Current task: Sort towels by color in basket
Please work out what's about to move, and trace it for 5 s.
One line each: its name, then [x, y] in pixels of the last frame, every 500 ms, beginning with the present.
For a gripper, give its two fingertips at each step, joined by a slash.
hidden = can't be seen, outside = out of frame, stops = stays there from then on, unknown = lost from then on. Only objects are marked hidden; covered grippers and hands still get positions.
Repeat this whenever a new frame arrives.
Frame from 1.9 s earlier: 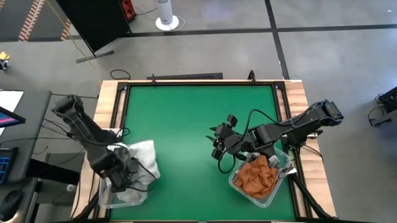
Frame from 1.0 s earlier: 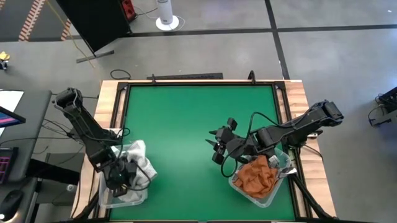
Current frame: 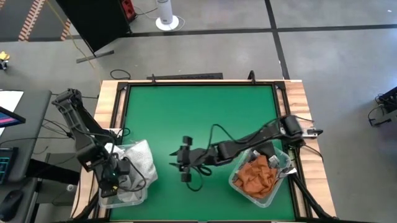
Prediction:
white towel: [133, 169] [132, 170] [130, 170] [129, 171] [129, 171] [128, 171] [128, 171] [127, 171] [126, 172] [125, 172] [123, 174]
robot's left gripper: [117, 179]/[116, 189] [122, 167]/[123, 178] [127, 164]/[127, 175] [129, 163]/[128, 175] [133, 170]/[130, 182] [142, 159]/[143, 170] [142, 167]/[142, 168] [110, 177]/[110, 177] [119, 174]/[119, 175] [118, 180]/[117, 186] [122, 163]/[121, 172]
robot's right gripper: [171, 164]/[171, 155] [157, 175]/[156, 166] [150, 179]/[149, 172] [142, 171]/[142, 168] [144, 168]/[143, 165] [143, 168]/[142, 165] [144, 170]/[143, 167] [166, 162]/[165, 159] [171, 154]/[171, 151] stops

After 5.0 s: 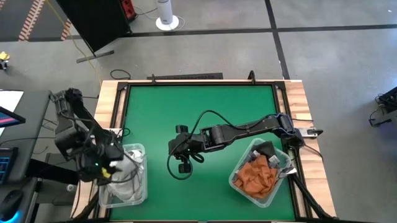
robot's left gripper: [122, 163]/[121, 172] [133, 165]/[133, 172] [131, 170]/[130, 177] [121, 161]/[119, 168] [124, 164]/[125, 171] [124, 171]/[122, 178] [132, 175]/[129, 181] [127, 177]/[126, 181] [127, 179]/[127, 181] [132, 175]/[132, 176] [126, 171]/[126, 173]
robot's right gripper: [169, 154]/[169, 151] [170, 157]/[170, 154] [170, 158]/[169, 155] [170, 159]/[170, 156] [169, 159]/[169, 156] [169, 160]/[169, 157] [170, 161]/[170, 158] [170, 162]/[170, 159] [170, 164]/[170, 161] [172, 163]/[171, 159] [180, 157]/[180, 154]

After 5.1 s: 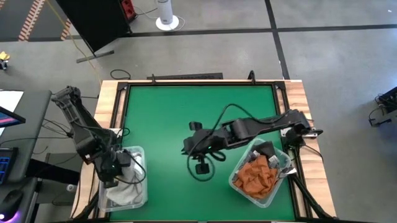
robot's left gripper: [123, 172]/[123, 174] [122, 168]/[120, 172] [145, 141]/[144, 147] [143, 129]/[143, 133] [139, 117]/[140, 119] [148, 132]/[148, 133] [153, 145]/[153, 145] [155, 149]/[155, 149] [156, 135]/[156, 136] [159, 126]/[159, 127] [158, 121]/[158, 121]
robot's right gripper: [182, 155]/[181, 151] [193, 143]/[193, 140] [198, 129]/[198, 126] [213, 127]/[213, 125] [225, 120]/[225, 119] [232, 125]/[232, 125] [241, 130]/[241, 130] [241, 129]/[241, 128] [242, 112]/[242, 111] [245, 102]/[245, 101] [240, 111]/[240, 110]

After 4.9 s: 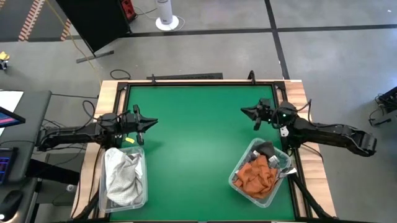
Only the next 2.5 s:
robot's left gripper: [158, 121]/[158, 121] [159, 123]/[159, 123] [156, 129]/[157, 130] stops
robot's right gripper: [241, 108]/[241, 107] [243, 122]/[243, 122] [245, 125]/[245, 125] stops

